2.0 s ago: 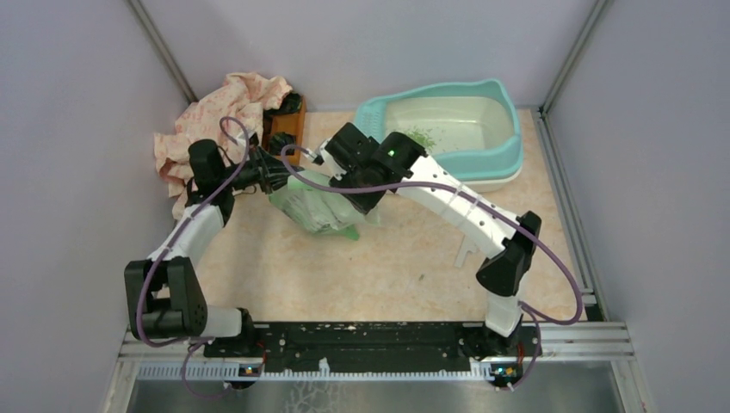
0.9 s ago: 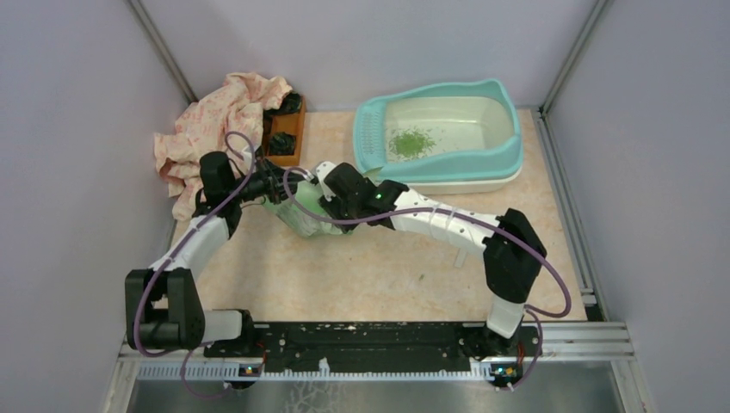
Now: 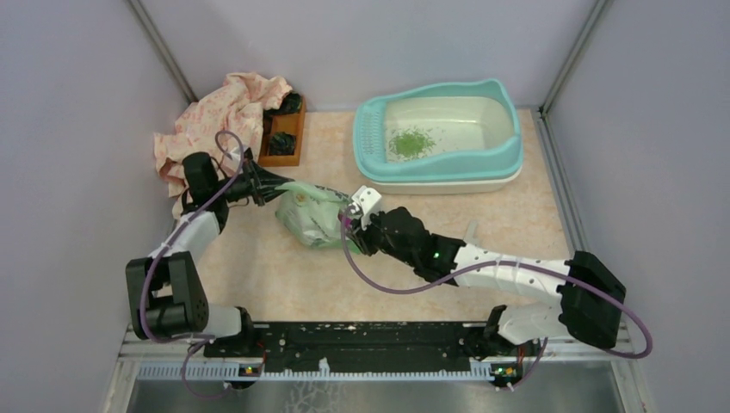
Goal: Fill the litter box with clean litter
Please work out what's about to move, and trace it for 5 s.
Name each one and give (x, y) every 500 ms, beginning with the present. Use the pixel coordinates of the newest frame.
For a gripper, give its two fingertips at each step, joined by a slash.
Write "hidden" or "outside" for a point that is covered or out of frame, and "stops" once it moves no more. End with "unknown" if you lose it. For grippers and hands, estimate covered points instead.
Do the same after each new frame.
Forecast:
magenta plastic scoop: (336, 217) (351, 220) (366, 222) (369, 221) (370, 219) (372, 215) (374, 210) (382, 195) (394, 162) (421, 132) (436, 126)
robot's left gripper: (294, 181)/(294, 181) (292, 179)/(292, 179) (291, 178)/(291, 178) (288, 173)/(288, 173) (287, 173)/(287, 173) (286, 168)/(286, 168) (286, 163)/(286, 163) (286, 164)/(286, 164) stops
robot's right gripper: (346, 231)/(351, 226) (365, 236)/(370, 230) (385, 240)/(390, 234) (391, 241)/(397, 236) (378, 240)/(384, 235) (391, 234)/(397, 228) (392, 234)/(398, 228) (400, 220)/(406, 214) (408, 191)/(415, 186) (430, 151)/(438, 149) (441, 132)/(449, 130)

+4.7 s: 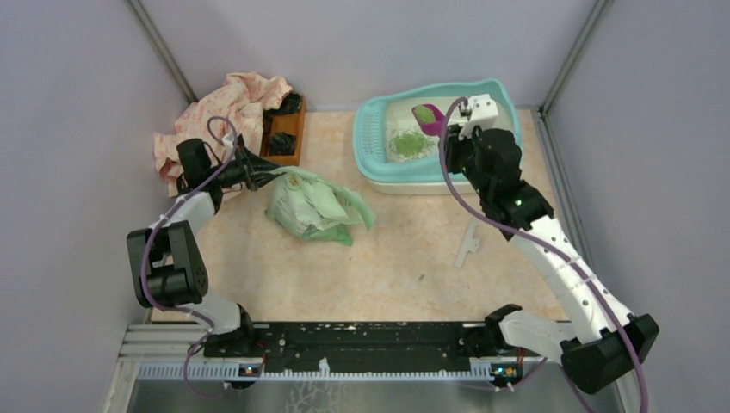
magenta plastic scoop: (436, 123) (436, 128) (439, 129) (420, 148) (390, 182) (376, 223) (377, 217) (372, 210) (352, 205) (348, 201) hidden
robot's right gripper: (442, 142)/(450, 140) (438, 132)/(446, 130) (442, 132)/(450, 130) (424, 153)/(431, 150) (411, 201)/(416, 196) (399, 233)/(403, 227) (396, 221)/(402, 216) (387, 216)/(393, 212) (359, 204)/(364, 199) (344, 201)/(349, 195) (332, 218)/(336, 212)

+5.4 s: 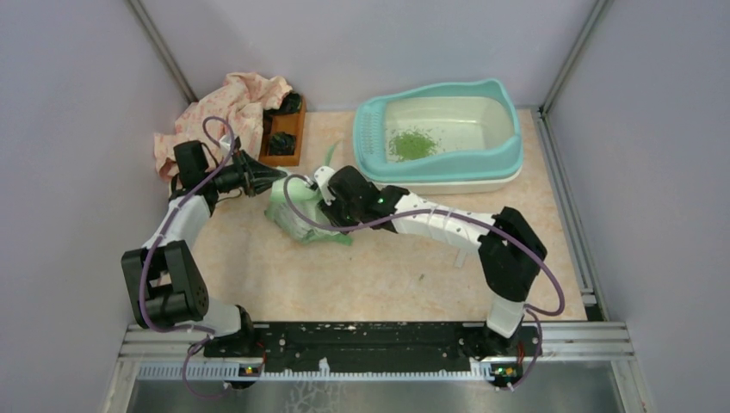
magenta plastic scoop: hidden (331, 217) (345, 223) (355, 226) (363, 226) (367, 223) (371, 219) (383, 183) (395, 147) (400, 132) (393, 160)
robot's left gripper: (286, 175)/(286, 174) (286, 174)/(286, 173) (285, 172)/(285, 171) (284, 167)/(284, 167) (282, 161)/(282, 160) stops
robot's right gripper: (333, 226)/(337, 221) (342, 233)/(346, 227) (355, 235)/(360, 229) (369, 241)/(374, 235) (380, 245)/(385, 240) (388, 246)/(394, 240) (389, 241)/(395, 236) (411, 224)/(418, 218) (422, 150)/(430, 147) (416, 146)/(423, 143) (426, 147)/(433, 144)

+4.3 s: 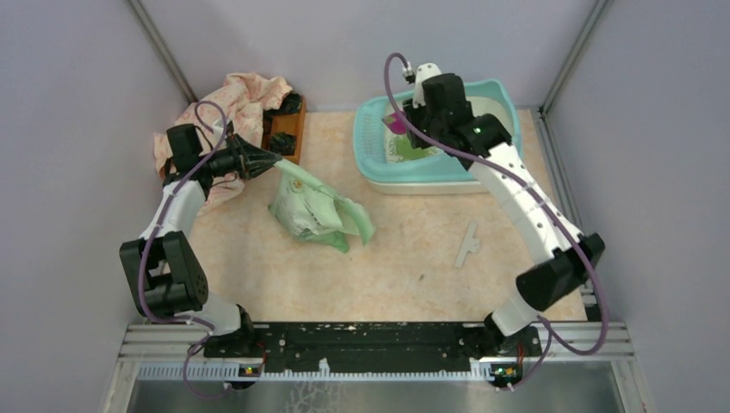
magenta plastic scoop: (403, 123) (396, 151) (389, 178) (381, 204) (369, 220) (364, 218) (369, 211) (352, 204) (343, 202) hidden hidden
robot's left gripper: (282, 158)/(282, 157) (282, 157)/(282, 157) (282, 157)/(282, 157) (282, 159)/(282, 158) (281, 159)/(281, 158) (281, 159)/(281, 158) (281, 159)/(281, 158) (282, 160)/(282, 159) (284, 163)/(284, 163) (287, 171)/(287, 171) (287, 173)/(287, 173)
robot's right gripper: (411, 134)/(418, 131) (427, 148)/(434, 145) (430, 167)/(437, 164) (405, 227)/(409, 221) (392, 232)/(396, 227) (386, 226)/(391, 222) (386, 221)/(392, 216) (357, 204)/(362, 199) (345, 202)/(350, 197) (335, 212)/(341, 207) (328, 224)/(332, 219)

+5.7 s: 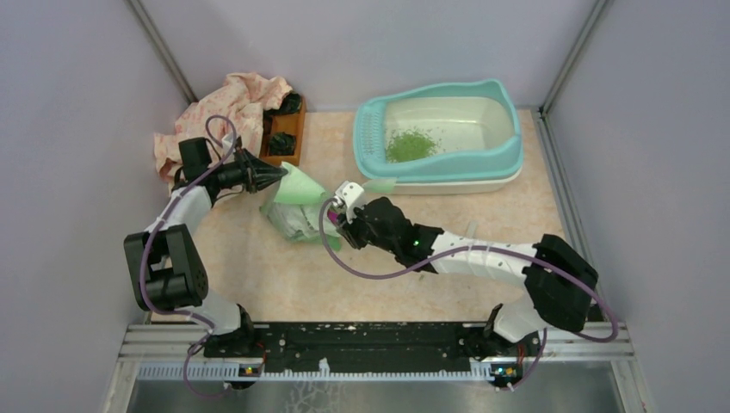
magenta plastic scoop: (328, 213) (355, 225) (363, 226) (368, 222) (389, 209) (408, 177) (420, 129) (417, 135) (419, 138) (387, 150) (343, 178)
robot's right gripper: (337, 228)/(342, 223) (369, 242)/(374, 237) (380, 247)/(385, 242) (382, 242)/(388, 237) (405, 234)/(411, 229) (426, 205)/(434, 201) (440, 138)/(448, 136) (419, 141)/(426, 139) (423, 143)/(431, 140) (402, 159)/(409, 156) (350, 183)/(356, 180)

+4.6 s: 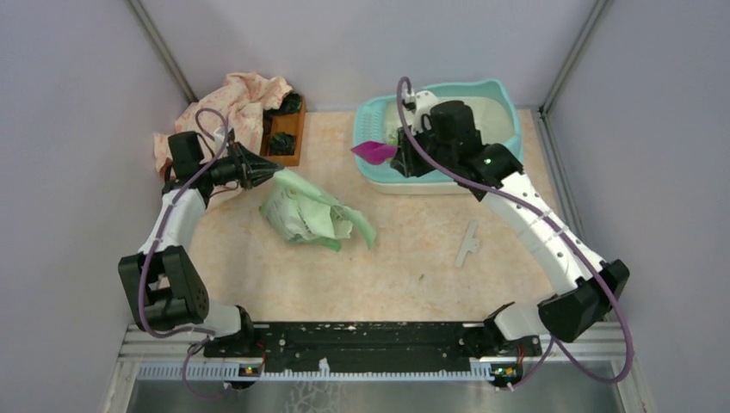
magenta plastic scoop: (382, 152) (343, 179) (344, 192) (344, 202) stops
robot's left gripper: (284, 167)/(284, 166) (284, 175)/(284, 175) (283, 169)/(283, 169) (279, 154)/(279, 153) (276, 152)/(276, 137) (269, 153)/(268, 136) (269, 162)/(268, 144) (266, 166)/(265, 148) (262, 166)/(260, 149) (261, 172)/(260, 148) (260, 177)/(261, 152)
robot's right gripper: (392, 163)/(399, 161) (348, 183)/(354, 181) (345, 189)/(361, 183) (359, 237)/(370, 224) (348, 274)/(360, 260) (338, 251)/(352, 239) (341, 228)/(345, 225) (338, 208)/(338, 208) (347, 228)/(358, 215) (348, 254)/(368, 235) (338, 231)/(355, 218)

